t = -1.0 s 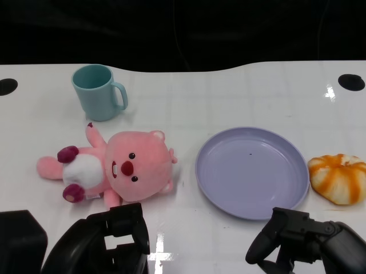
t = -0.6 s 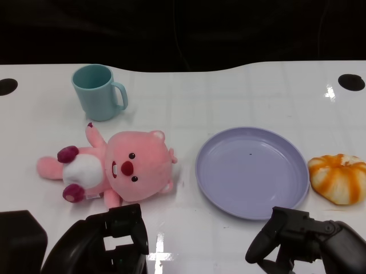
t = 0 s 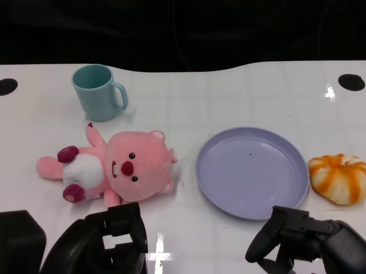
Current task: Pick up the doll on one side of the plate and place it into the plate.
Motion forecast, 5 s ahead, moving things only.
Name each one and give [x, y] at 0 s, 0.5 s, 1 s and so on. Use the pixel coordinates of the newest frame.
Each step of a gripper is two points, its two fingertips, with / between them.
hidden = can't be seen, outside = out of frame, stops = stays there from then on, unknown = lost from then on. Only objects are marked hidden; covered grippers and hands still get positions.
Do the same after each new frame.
pink plush doll: [112, 167] [112, 167] [112, 167] [112, 167] [112, 167] [112, 167] [112, 165] [111, 163] [110, 172] [124, 150] [183, 137]
left gripper: [142, 255]/[146, 252] [148, 228]/[159, 215] [148, 225]/[148, 154] [121, 206]/[121, 120] [94, 186]/[105, 108] [95, 187]/[109, 124] [94, 186]/[104, 146] [94, 183]/[103, 148] [98, 192]/[97, 154] [113, 174]/[108, 129] [169, 163]/[163, 116]

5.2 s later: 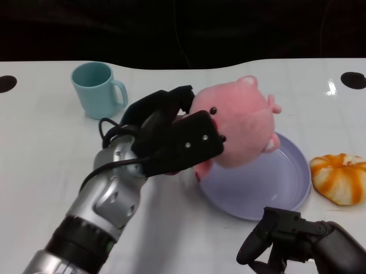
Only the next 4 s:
pink plush doll: [206, 132] [234, 144] [245, 155] [244, 160] stops
left gripper: [192, 158]/[186, 111] [219, 167]/[214, 121] [234, 162]/[237, 111] [232, 155]/[242, 96] [216, 152]/[228, 104] [169, 165]/[190, 149] [140, 206]/[153, 204] [138, 230]/[141, 227] [140, 235]/[142, 233]
right gripper: [248, 263]/[239, 262] [246, 265]/[236, 265] [245, 267]/[236, 266] [246, 266]/[237, 265] [247, 265]/[238, 264] [245, 265]/[236, 264] [245, 265]/[236, 264] [250, 264]/[241, 264] [257, 264]/[249, 264]

